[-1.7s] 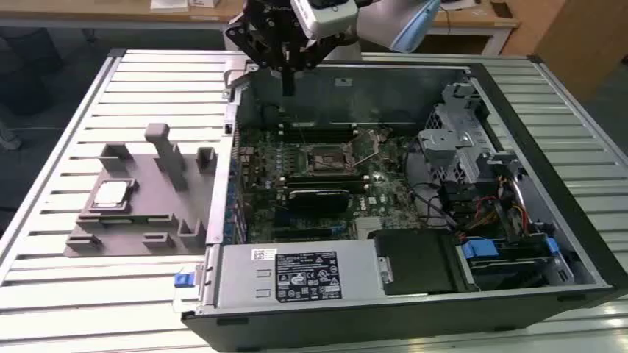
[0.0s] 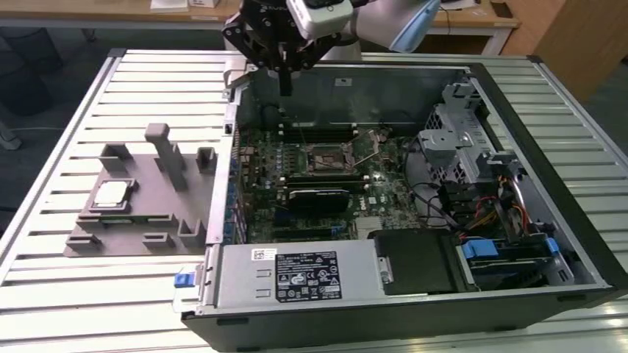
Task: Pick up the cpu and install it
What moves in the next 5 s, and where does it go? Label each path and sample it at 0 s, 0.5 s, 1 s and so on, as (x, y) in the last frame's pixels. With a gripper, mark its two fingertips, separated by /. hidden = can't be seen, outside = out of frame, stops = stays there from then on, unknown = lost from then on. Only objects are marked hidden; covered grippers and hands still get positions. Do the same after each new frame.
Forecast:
gripper: (287, 99)/(286, 99) (280, 99)/(279, 99) (273, 99)/(272, 99) (265, 99)/(265, 99) (258, 99)/(258, 99) (251, 99)/(250, 99) (243, 99)/(243, 99) (234, 99)/(234, 99) (225, 102)/(224, 102) (214, 105)/(214, 105) (206, 107)/(205, 107)

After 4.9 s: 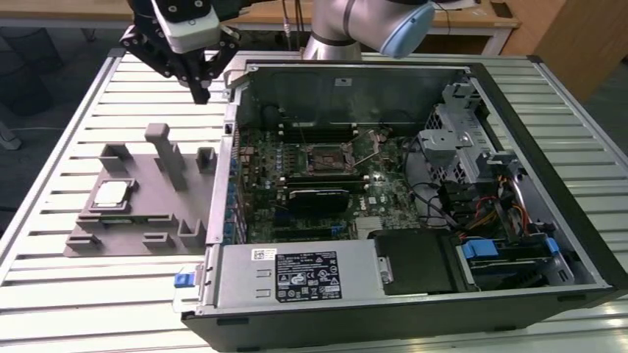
gripper: (207, 107)/(207, 107) (200, 109)/(200, 109) (195, 111)/(195, 111) (189, 115)/(188, 115) (182, 119)/(181, 119) (175, 123)/(174, 123) (168, 127)/(167, 127) (159, 130)/(159, 130) (149, 133)/(149, 133) (140, 136)/(140, 136) (134, 140)/(134, 140)

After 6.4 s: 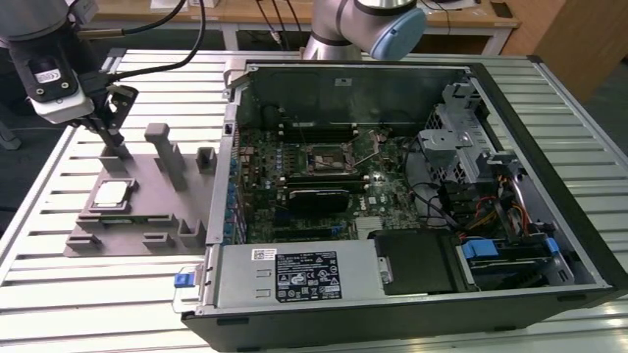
gripper: (120, 148)/(120, 148) (120, 148)/(120, 148) (120, 148)/(120, 148) (118, 149)/(117, 149) (112, 151)/(112, 151) (110, 155)/(110, 155) (109, 160)/(109, 160) (109, 164)/(109, 164) (108, 169)/(107, 169) (107, 173)/(106, 173) (107, 178)/(107, 178)

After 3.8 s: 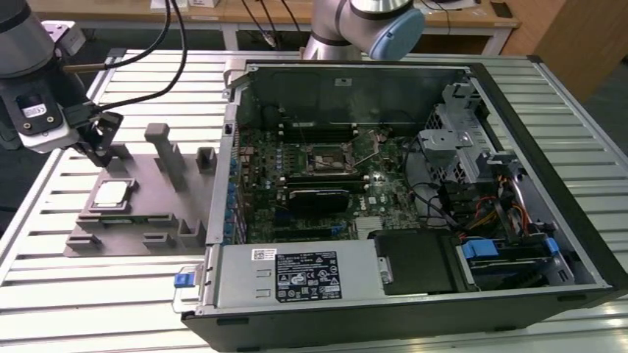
gripper: (108, 167)/(108, 167) (107, 171)/(107, 171) (107, 175)/(107, 175) (108, 182)/(108, 182) (110, 187)/(110, 187) (112, 190)/(112, 190) (112, 192)/(112, 192) stops

